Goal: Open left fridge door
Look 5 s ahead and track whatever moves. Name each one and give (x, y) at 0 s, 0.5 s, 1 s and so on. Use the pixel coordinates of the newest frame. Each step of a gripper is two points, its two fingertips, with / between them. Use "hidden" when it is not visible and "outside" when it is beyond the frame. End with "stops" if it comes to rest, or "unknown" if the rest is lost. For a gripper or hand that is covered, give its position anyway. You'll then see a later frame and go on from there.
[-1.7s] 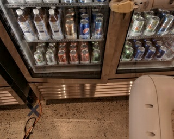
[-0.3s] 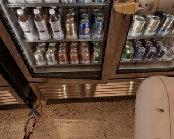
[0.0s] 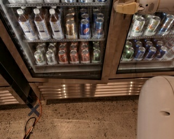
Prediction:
robot gripper: (115, 8)/(115, 4) (115, 8)/(115, 5) (114, 8)/(114, 5) (113, 8)/(112, 5) (110, 9)/(110, 5) (111, 9)/(111, 5) (114, 9)/(114, 5) (115, 10)/(114, 6) (115, 10)/(114, 6) (115, 13)/(115, 5) (118, 19)/(118, 2)

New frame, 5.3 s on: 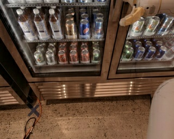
robot gripper: (121, 23)/(121, 0) (117, 18)/(117, 1) (115, 11)/(114, 5) (114, 14)/(114, 4) (115, 15)/(114, 3) (115, 12)/(114, 5) (115, 11)/(114, 6) (115, 10)/(114, 6) (114, 9)/(114, 5) stops

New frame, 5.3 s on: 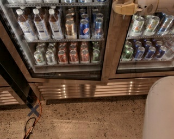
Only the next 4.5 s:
steel-framed glass fridge door: (61, 39) (60, 39) (60, 39) (60, 39) (60, 39) (60, 39) (61, 40) (61, 43) (60, 46) (24, 60)
robot gripper: (114, 8)/(113, 5) (113, 12)/(112, 3) (113, 12)/(112, 2) (112, 11)/(112, 3) (112, 10)/(111, 3) (112, 11)/(112, 4) (126, 4)/(125, 1) outside (144, 3)/(144, 0) (146, 15)/(146, 12)

